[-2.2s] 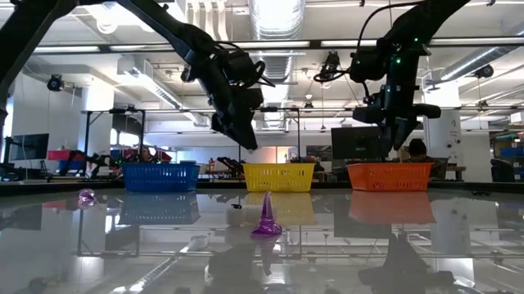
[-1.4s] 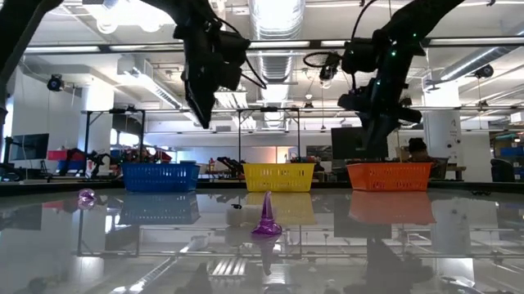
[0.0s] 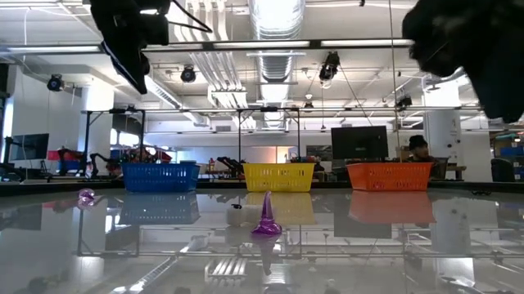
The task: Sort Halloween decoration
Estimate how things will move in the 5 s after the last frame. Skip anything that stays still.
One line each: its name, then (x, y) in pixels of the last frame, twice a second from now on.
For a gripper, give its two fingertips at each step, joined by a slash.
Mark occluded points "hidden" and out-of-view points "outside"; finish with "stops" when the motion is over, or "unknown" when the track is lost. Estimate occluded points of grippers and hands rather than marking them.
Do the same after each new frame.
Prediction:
robot's left gripper: (142, 92)/(140, 84) (142, 92)/(139, 85) (139, 93)/(136, 85) (138, 94)/(135, 86) (129, 100)/(125, 92) (129, 98)/(125, 90) (128, 96)/(125, 89) (127, 97)/(123, 89) (127, 96)/(123, 89) (127, 93)/(124, 85) (132, 87)/(128, 80)
robot's right gripper: (500, 119)/(513, 123) outside outside outside outside outside outside outside outside outside (381, 156)/(382, 156)

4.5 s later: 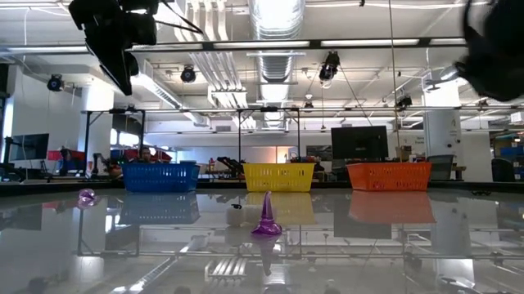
robot's left gripper: (127, 93)/(124, 85) (132, 87)/(128, 80) (139, 85)/(136, 79) (152, 82)/(152, 79) (154, 81)/(155, 80) (151, 83)/(153, 81) (150, 84)/(152, 82) (150, 84)/(152, 82) (143, 87)/(145, 85) (142, 87)/(144, 85) (121, 93)/(120, 89)
robot's right gripper: outside (381, 156)/(382, 156) (262, 134)/(263, 135) (236, 116)/(236, 117) (217, 119)/(218, 119) (188, 124)/(189, 124) (181, 141)/(182, 142) (180, 140)/(185, 146) (180, 134)/(186, 140) (181, 134)/(186, 140) (229, 113)/(233, 117)

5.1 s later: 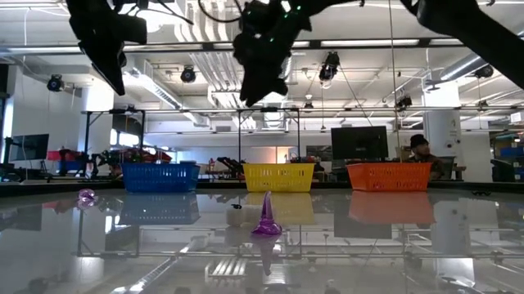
small white skull: (236, 215) (236, 215) (236, 215) (236, 215) (237, 215) (242, 215) (257, 191) (260, 162) (259, 149) (264, 143) hidden
robot's left gripper: (121, 93)/(119, 89) (120, 89)/(116, 84) (119, 86)/(113, 81) (116, 85)/(110, 80) (114, 82)/(107, 77) (113, 82)/(106, 77) (113, 82)/(106, 77) (115, 82)/(109, 76) stops
robot's right gripper: (239, 102)/(244, 107) (254, 75)/(259, 83) (241, 78)/(245, 88) (246, 122)/(248, 130) (260, 196)/(258, 196) (264, 225)/(264, 222) (293, 200)/(292, 199) (271, 162)/(272, 162) (265, 144)/(265, 144) (267, 142)/(267, 142) (278, 146)/(279, 146)

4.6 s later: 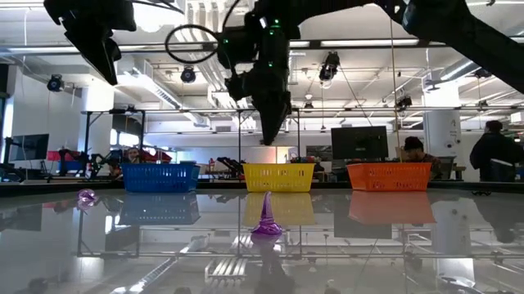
robot's left gripper: (113, 83)/(109, 77) (113, 84)/(111, 78) (113, 86)/(111, 79) (109, 94)/(107, 89) (99, 120)/(95, 113) (99, 120)/(95, 114) (97, 131)/(94, 125) (88, 148)/(89, 143) (71, 174)/(72, 170) (78, 182)/(81, 178) (81, 191)/(83, 189)
robot's right gripper: (269, 143)/(269, 143) (281, 149)/(281, 149) (285, 153)/(287, 154) (299, 146)/(302, 147) (294, 128)/(297, 130) (294, 65)/(300, 70) (293, 39)/(300, 46) (292, 29)/(300, 37) stops

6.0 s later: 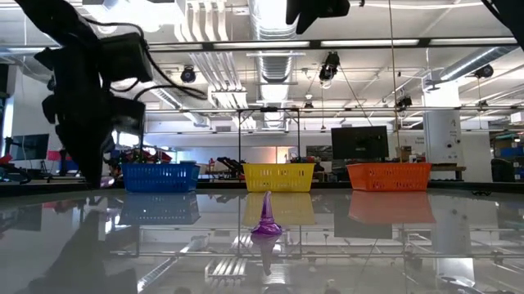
purple witch hat: (104, 181) (146, 110) (172, 63) (177, 56) (179, 51) (181, 49) (182, 48) (183, 50) (185, 56) stops
robot's left gripper: (93, 186)/(93, 186) (141, 112)/(141, 112) (167, 72)/(167, 72) (171, 62)/(171, 62) (175, 59)/(175, 59) (179, 56)/(179, 56) (180, 57)/(180, 57) (180, 56)/(180, 56) (186, 64)/(181, 58) (189, 60)/(187, 59) (181, 73)/(181, 73)
robot's right gripper: (292, 25)/(300, 33) (290, 9)/(296, 19) (214, 1)/(221, 14) (197, 48)/(202, 54) (186, 41)/(190, 47) (185, 41)/(190, 47) (188, 46)/(188, 47) (189, 48)/(190, 49) (191, 49)/(191, 50) (187, 46)/(188, 46) (186, 45)/(187, 46)

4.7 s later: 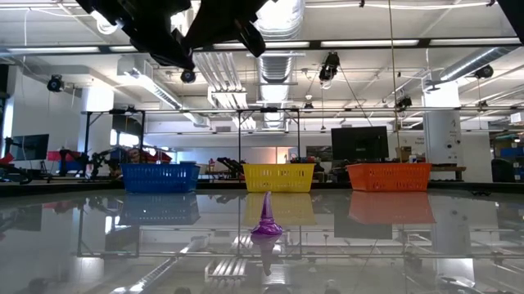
purple witch hat: (186, 56) (183, 59) (183, 53) (184, 51) (186, 52) (188, 52) (188, 51) (163, 137) (146, 196) stops
robot's left gripper: (189, 65)/(189, 65) (180, 73)/(180, 73) (180, 60)/(180, 60) (182, 65)/(182, 65) (189, 55)/(189, 55) (189, 56)/(189, 56) (187, 57)/(187, 57) (186, 56)/(186, 56) (158, 83)/(157, 82) (148, 79)/(146, 78) (145, 70)/(143, 69)
robot's right gripper: (187, 45)/(187, 46) (185, 44)/(189, 47) (187, 44)/(194, 49) (185, 40)/(193, 45) (189, 44)/(197, 49) (198, 54)/(201, 56) (194, 48)/(195, 48) (196, 50)/(197, 51) (207, 72)/(212, 75) (181, 115)/(190, 120) (146, 154)/(160, 162)

